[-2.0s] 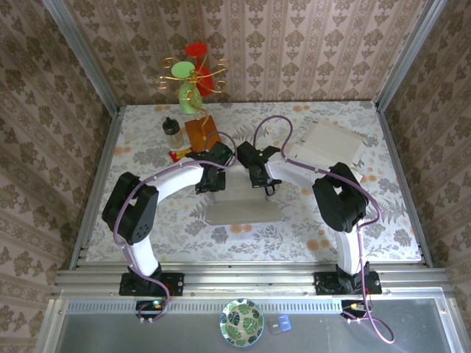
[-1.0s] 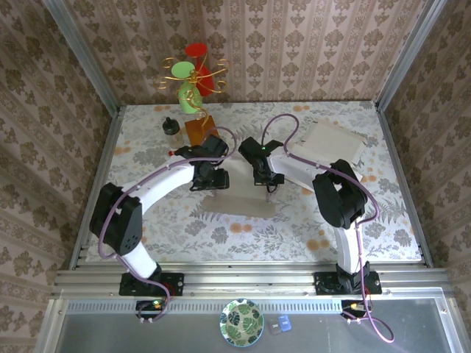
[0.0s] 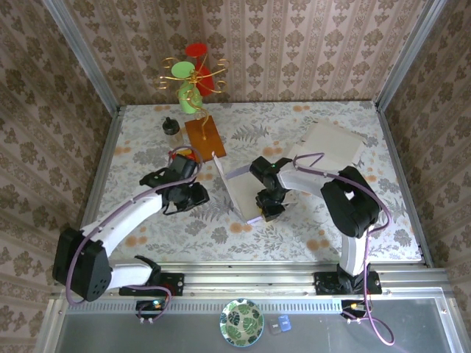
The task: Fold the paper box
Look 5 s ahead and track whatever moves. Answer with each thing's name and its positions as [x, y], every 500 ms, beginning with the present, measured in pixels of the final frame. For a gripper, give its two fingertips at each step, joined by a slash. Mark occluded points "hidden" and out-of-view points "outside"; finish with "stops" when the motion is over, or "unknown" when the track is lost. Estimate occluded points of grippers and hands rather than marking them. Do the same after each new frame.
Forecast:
lavender paper box: [248, 191] [248, 191] [248, 191] [248, 190] [246, 190] [242, 194] [231, 193] [229, 190] stops
robot's left gripper: [198, 202]/[205, 199] [208, 198]/[214, 195] [216, 195]/[220, 192] [222, 195]/[225, 192] [223, 192]/[226, 190] [223, 189]/[225, 187] [232, 178]/[234, 176] [216, 169]/[223, 165] [188, 160]/[198, 156] [179, 191]/[190, 191] [182, 193]/[194, 194]
robot's right gripper: [264, 214]/[267, 218] [261, 185]/[269, 199] [283, 184]/[286, 189] [276, 188]/[279, 193] [268, 191]/[271, 196] [263, 204]/[265, 209] [247, 213]/[251, 222] [247, 202]/[254, 216] [274, 167]/[286, 169] [261, 165]/[268, 154] [249, 159]/[252, 148]

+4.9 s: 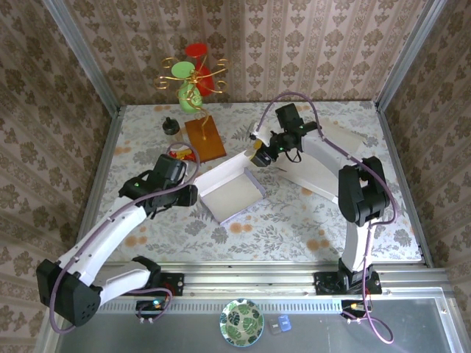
lavender paper box: [230, 188] [230, 188] [226, 187] [223, 187] [221, 186] [219, 185] [222, 182] [226, 178] [228, 180] [229, 188] [229, 192]
robot's left gripper: [181, 193]/[193, 194] [181, 191]/[192, 192] [179, 188]/[189, 189] [179, 182]/[189, 184] [184, 180]/[188, 180] [187, 178]/[188, 178] [190, 176]/[191, 176] [200, 165]/[200, 165] [201, 169]/[201, 169] [202, 177]/[202, 177] [203, 181]/[204, 182]
robot's right gripper: [250, 159]/[255, 148] [246, 157]/[247, 152] [248, 158]/[248, 157] [248, 160]/[248, 160] [247, 162]/[247, 161] [246, 162]/[247, 161] [245, 156]/[245, 156] [251, 151]/[252, 151] [252, 159]/[252, 159] [253, 169]/[254, 169] [245, 180]/[258, 178]

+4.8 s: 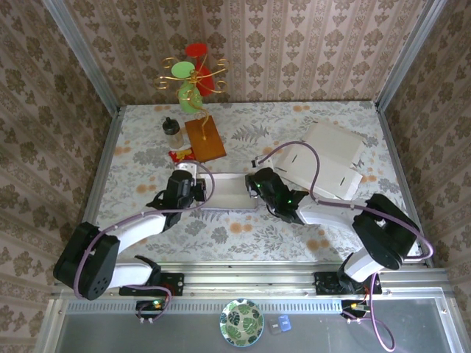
robot's left gripper: [202, 180]/[202, 180] [204, 182]/[204, 182] [204, 182]/[205, 182] [204, 182]/[205, 182] [205, 183]/[205, 183] [204, 188]/[207, 188] [199, 197]/[211, 196] [191, 207]/[201, 199] [181, 184]/[193, 178] [195, 190]/[207, 186] [197, 195]/[207, 193]
robot's right gripper: [249, 175]/[256, 174] [240, 186]/[260, 184] [243, 178]/[264, 182] [260, 164]/[269, 173] [255, 178]/[261, 183] [255, 182]/[259, 186] [254, 187]/[258, 190] [255, 187]/[259, 190] [255, 189]/[260, 192] [255, 192]/[262, 195] [254, 192]/[265, 197]

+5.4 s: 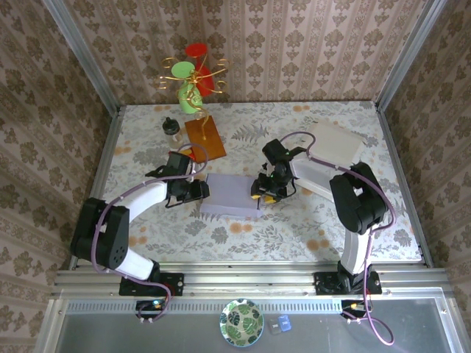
lavender paper box: [232, 195] [232, 196] [231, 196] [232, 195] [232, 194] [230, 190] [231, 187] [235, 182] [244, 191] [248, 200] [248, 199]
robot's left gripper: [199, 195]/[207, 193] [200, 196]/[206, 195] [202, 196]/[206, 195] [204, 195]/[207, 194] [204, 195]/[205, 194] [201, 195]/[203, 194] [196, 195]/[202, 193] [201, 178]/[213, 183] [209, 186]/[219, 205] [218, 194]/[223, 214] [229, 197]/[232, 210]
robot's right gripper: [254, 197]/[265, 200] [255, 198]/[260, 200] [255, 198]/[259, 199] [254, 194]/[266, 198] [251, 190]/[263, 197] [240, 183]/[249, 190] [235, 180]/[240, 186] [245, 176]/[248, 183] [258, 184]/[260, 193] [261, 193]/[263, 202] [262, 194]/[264, 205]

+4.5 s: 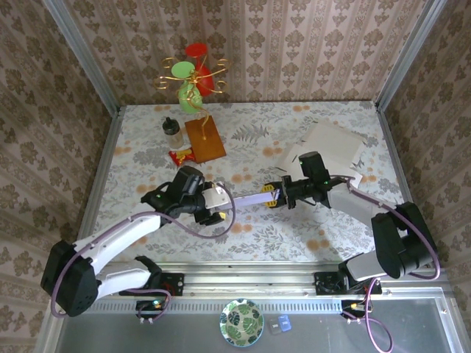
robot's left gripper: [218, 194]/[223, 214] [229, 197]/[232, 210] [232, 196]/[234, 206] [227, 198]/[230, 207] [225, 199]/[228, 208] [225, 198]/[229, 208] [227, 197]/[231, 208] [226, 199]/[229, 206] [223, 200]/[225, 208] stops
robot's right gripper: [261, 193]/[263, 201] [262, 194]/[264, 205] [269, 180]/[271, 197] [282, 178]/[286, 192] [264, 190]/[271, 201] [258, 189]/[264, 198] [259, 191]/[263, 197] [270, 177]/[278, 183] [275, 180]/[283, 178] [266, 187]/[273, 183] [268, 184]/[271, 182]

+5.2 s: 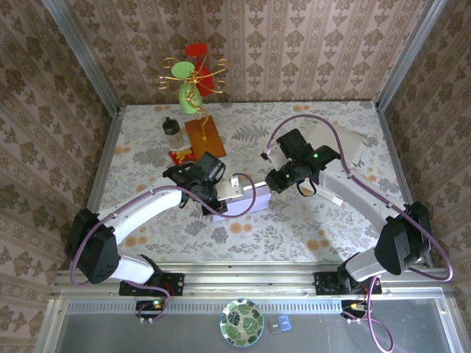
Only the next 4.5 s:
robot's left gripper: [223, 201]/[225, 208] [223, 201]/[224, 208] [223, 201]/[225, 207] [224, 201]/[225, 207] [223, 201]/[225, 208] [218, 193]/[224, 206] [213, 186]/[223, 199] [199, 189]/[207, 193] stops

